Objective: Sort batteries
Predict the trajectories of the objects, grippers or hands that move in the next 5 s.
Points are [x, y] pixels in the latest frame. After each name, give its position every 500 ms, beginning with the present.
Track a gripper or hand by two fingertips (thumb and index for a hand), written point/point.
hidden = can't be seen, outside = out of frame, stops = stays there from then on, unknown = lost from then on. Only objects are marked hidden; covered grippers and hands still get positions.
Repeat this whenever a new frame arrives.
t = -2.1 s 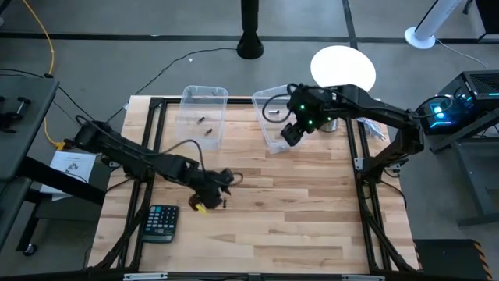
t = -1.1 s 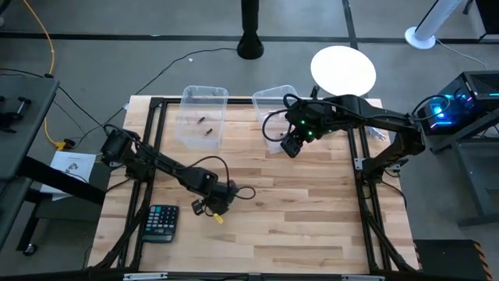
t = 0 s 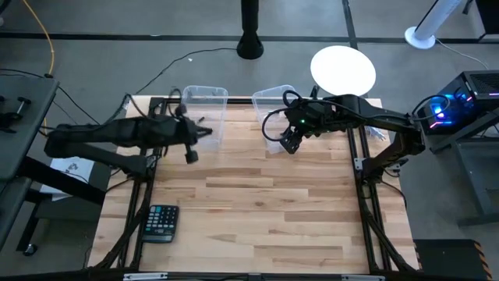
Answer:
small dark battery: [210, 131] [212, 125] [209, 111] [210, 118] [212, 139] [209, 149] stops
robot's left gripper: [210, 130]/[210, 130] [212, 123]/[212, 124] [209, 107]/[210, 107] [206, 105]/[208, 106] [202, 102]/[208, 107] [194, 118]/[196, 124] [184, 115]/[186, 121] [184, 116]/[187, 122] stops
robot's right gripper: [283, 134]/[290, 125] [280, 137]/[287, 128] [287, 133]/[294, 123] [298, 157]/[306, 151] [295, 161]/[303, 156] [291, 158]/[299, 152] [290, 157]/[298, 152] [290, 158]/[297, 152] [290, 159]/[297, 153] [290, 161]/[297, 154] [290, 164]/[297, 158]

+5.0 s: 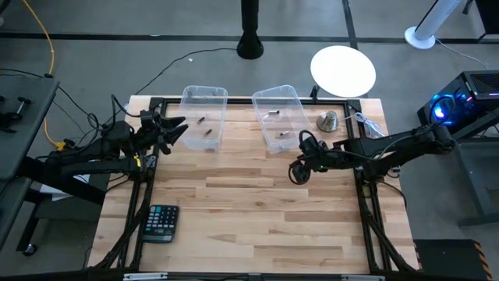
robot's left gripper: [185, 118]/[188, 125] [189, 129]/[188, 137] [186, 131]/[186, 138] [193, 143]/[194, 149] stops
robot's right gripper: [290, 164]/[297, 158] [291, 163]/[298, 156] [294, 156]/[301, 150] [296, 155]/[304, 150] [306, 152]/[312, 144] [312, 147]/[311, 140] [308, 150]/[307, 144] [311, 151]/[312, 144] [308, 159]/[309, 150] stops

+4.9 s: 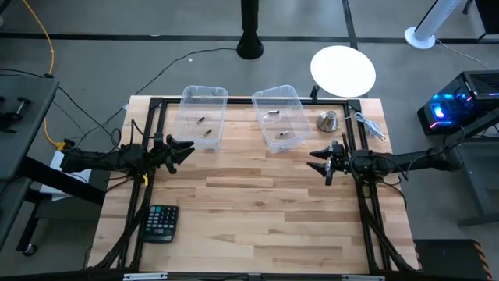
robot's right gripper: [307, 163]/[309, 154] [311, 159]/[312, 150] [315, 156]/[316, 147] stops

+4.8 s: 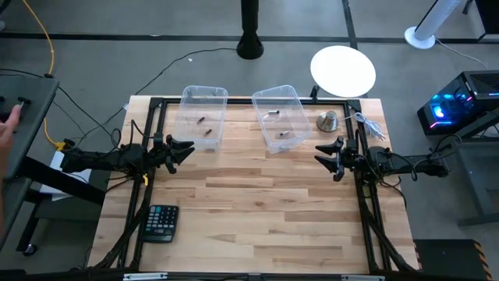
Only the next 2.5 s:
human hand: [1, 123]/[18, 105] [2, 121]/[24, 107] [0, 123]/[2, 109] outside outside [5, 221]/[7, 229]

